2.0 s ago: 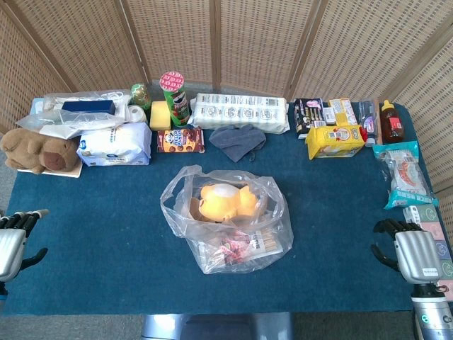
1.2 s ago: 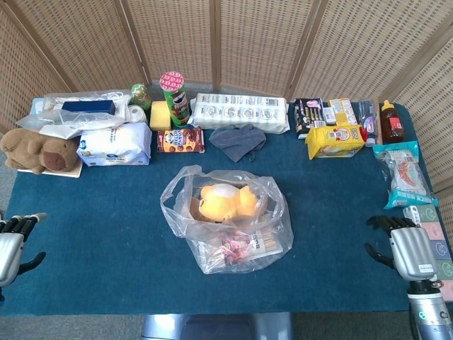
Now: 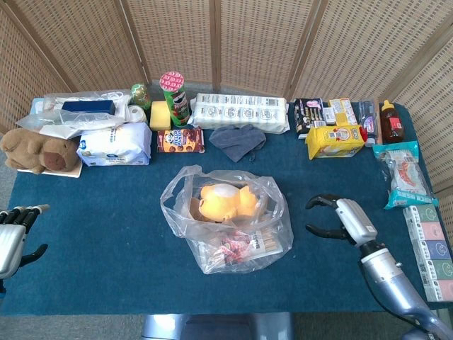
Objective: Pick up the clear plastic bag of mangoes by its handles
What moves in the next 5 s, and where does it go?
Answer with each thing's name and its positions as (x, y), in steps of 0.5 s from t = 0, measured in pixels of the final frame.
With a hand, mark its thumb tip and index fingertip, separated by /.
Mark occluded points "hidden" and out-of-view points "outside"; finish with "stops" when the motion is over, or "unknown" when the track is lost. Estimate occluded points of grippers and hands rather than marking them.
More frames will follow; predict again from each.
left hand: (47, 245)/(49, 207) (52, 242)/(55, 205) (57, 239)/(61, 201) (58, 240)/(63, 202) (59, 245)/(64, 207) (59, 245)/(64, 208) (60, 245)/(65, 208) (61, 247)/(67, 210) (63, 246)/(68, 208) (73, 234)/(81, 199) (96, 216)/(110, 183)
right hand: (306, 226)/(306, 207) (290, 225)/(295, 205) (269, 225)/(276, 202) (258, 216)/(257, 207) (265, 198)/(248, 204) (286, 173)/(248, 198) (312, 160)/(273, 180) (309, 158)/(259, 194) (318, 157)/(272, 193) (318, 168)/(278, 199) (307, 187)/(272, 211)

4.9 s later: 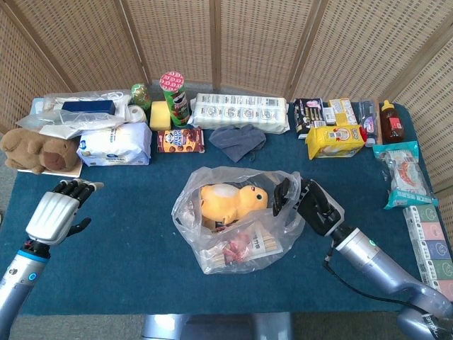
left hand: (90, 219)/(103, 185) (120, 207)/(138, 176) (145, 207)/(168, 180) (166, 207)/(191, 184) (187, 206)/(214, 188) (182, 201)/(207, 182) (179, 202)/(204, 183) (198, 210)/(227, 196) (209, 202)/(239, 188) (221, 193)/(249, 178) (233, 188)/(261, 172)
right hand: (310, 184)/(275, 211) (297, 198)/(260, 210) (294, 199)/(256, 207) (293, 198)/(255, 205) (293, 197)/(255, 205) (294, 195)/(255, 204) (296, 193)/(257, 203) (296, 192)/(257, 203) (292, 191)/(254, 202) (283, 191)/(247, 199) (270, 193)/(235, 199)

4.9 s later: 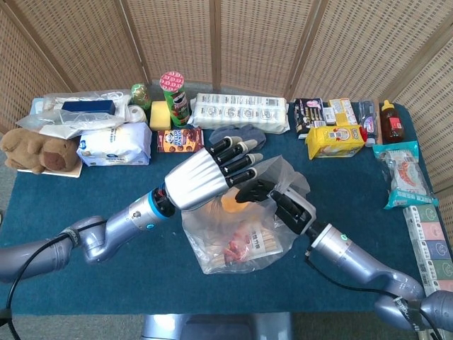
left hand: (231, 188)/(259, 172) (243, 188)/(269, 171) (249, 186)/(277, 170) (254, 184)/(282, 168) (252, 184)/(279, 167) (252, 184)/(280, 167) (254, 183)/(283, 166) (257, 182)/(287, 165) (255, 178)/(285, 159) (253, 177)/(284, 156) (248, 177)/(280, 155)
right hand: (273, 193)/(236, 200) (259, 193)/(230, 198) (251, 191)/(226, 198) (245, 188)/(223, 197) (248, 185)/(225, 195) (247, 184)/(224, 195) (246, 183)/(221, 194) (245, 182)/(217, 195) (240, 184)/(210, 201) (240, 187)/(212, 211) (246, 184)/(224, 215)

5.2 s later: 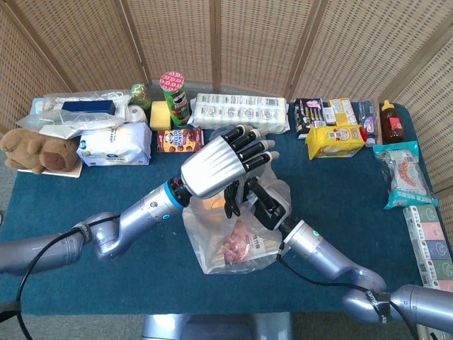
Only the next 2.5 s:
clear plastic bag with contents: (237, 211) (239, 215) (240, 216) (246, 213) (256, 203) (264, 191)
left hand: (245, 177)/(278, 155) (223, 177)/(268, 144) (184, 182)/(226, 144) (132, 200)/(157, 156) (67, 232)/(68, 180) (36, 251)/(27, 198)
right hand: (249, 181)/(229, 216) (260, 175)/(239, 212) (269, 169)/(247, 209) (270, 157)/(258, 199) (270, 142)/(266, 185) (270, 130)/(265, 178)

